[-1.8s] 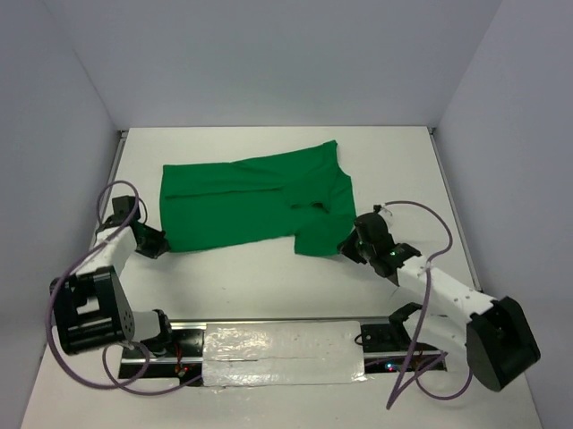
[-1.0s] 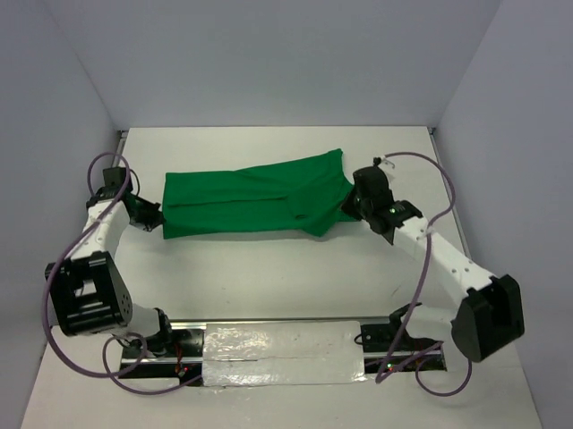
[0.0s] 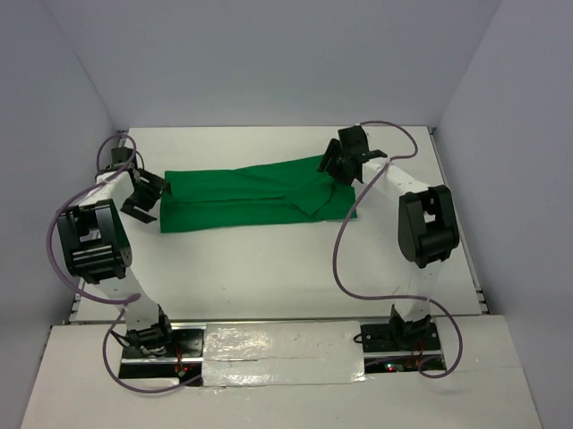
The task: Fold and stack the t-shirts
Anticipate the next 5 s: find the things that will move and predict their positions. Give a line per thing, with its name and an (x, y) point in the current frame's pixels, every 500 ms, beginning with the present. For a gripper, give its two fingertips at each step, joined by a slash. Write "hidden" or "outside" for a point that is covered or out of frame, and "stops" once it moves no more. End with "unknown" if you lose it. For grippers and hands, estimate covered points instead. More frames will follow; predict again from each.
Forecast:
green t-shirt: (262, 193) (262, 193) (262, 193) (262, 193) (262, 193) (262, 193) (258, 195) (248, 203) (250, 210) (251, 212) (254, 216)
robot's left gripper: (154, 216)/(167, 191) (155, 203)/(174, 178) (158, 214)/(177, 190) (158, 214)/(177, 190) (159, 215)/(179, 191) (176, 210)/(199, 191) (182, 202)/(203, 186) (218, 253)/(243, 238) (202, 197)/(223, 175) (221, 182)/(241, 166) (221, 181)/(242, 165)
robot's right gripper: (318, 170)/(336, 179) (309, 203)/(325, 210) (310, 201)/(317, 205) (313, 202)/(313, 202) (292, 166)/(302, 172) (315, 190)/(321, 193) (331, 226)/(331, 226) (307, 150)/(310, 153) (290, 224)/(305, 231) (249, 266)/(258, 269) (269, 269)/(269, 269)

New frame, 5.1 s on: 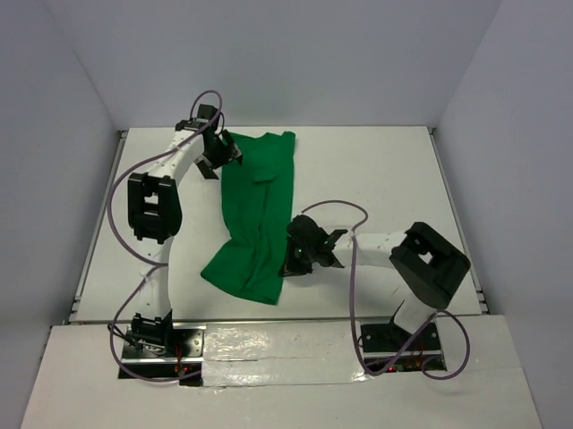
green t-shirt: (255, 217) (266, 226) (266, 226) (266, 226) (265, 221) (266, 213) (266, 213) (266, 213) (266, 213) (266, 213) (269, 217)
robot's left gripper: (218, 175)/(240, 159) (211, 184)/(235, 170) (214, 185)/(237, 171) (228, 170)/(249, 158) (241, 148)/(259, 137) (220, 128)/(243, 112) (195, 265)/(217, 246) (208, 287)/(221, 271) (213, 283)/(219, 276) (216, 281)/(216, 281) (229, 289)/(229, 289)
robot's right gripper: (281, 274)/(281, 274) (309, 281)/(318, 281) (304, 258)/(311, 259) (304, 291)/(315, 292) (305, 283)/(316, 285) (300, 279)/(314, 282) (286, 285)/(298, 290) (283, 286)/(291, 290) (282, 286)/(289, 289) (292, 290)/(292, 290) (304, 291)/(304, 291)

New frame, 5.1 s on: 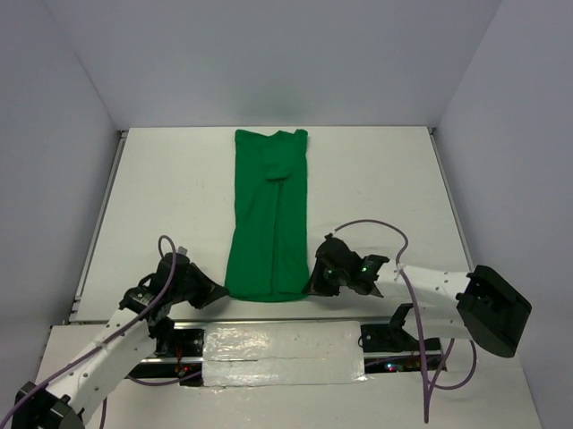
green t-shirt: (269, 217) (270, 205) (270, 190) (270, 186) (270, 183) (270, 183) (270, 183) (270, 183) (270, 183) (270, 184) (271, 190)
robot's left gripper: (229, 290)/(229, 289) (232, 250)/(232, 250) (241, 205)/(241, 205) (240, 181)/(240, 181) (242, 176)/(242, 176) (228, 164)/(252, 151) (220, 214)/(242, 200) (235, 228)/(248, 216) (236, 231)/(247, 219) (241, 221)/(241, 221) (244, 232)/(244, 232)
robot's right gripper: (305, 291)/(305, 291) (306, 269)/(306, 269) (302, 223)/(302, 223) (301, 197)/(301, 197) (300, 192)/(300, 192) (291, 181)/(311, 188) (301, 217)/(318, 224) (298, 227)/(312, 236) (297, 227)/(305, 233) (300, 229)/(300, 229) (306, 234)/(306, 234)

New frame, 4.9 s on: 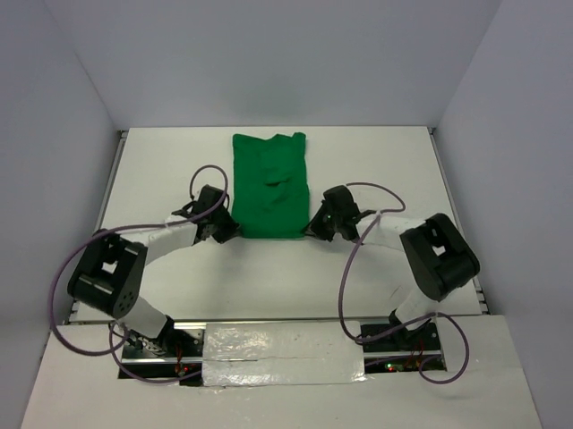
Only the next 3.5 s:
green t-shirt: (270, 188) (272, 215) (272, 214) (271, 201) (270, 195) stops
robot's left gripper: (242, 229)/(242, 229) (248, 258)/(248, 258) (241, 242)/(241, 242) (236, 182)/(236, 182) (237, 161)/(241, 158) (215, 167)/(236, 153) (230, 200)/(248, 191) (196, 220)/(224, 209)
robot's right gripper: (304, 231)/(304, 232) (313, 255)/(313, 255) (317, 241)/(318, 241) (308, 191)/(309, 191) (296, 167)/(303, 170) (304, 183)/(308, 184) (317, 201)/(317, 201) (349, 197)/(379, 206)

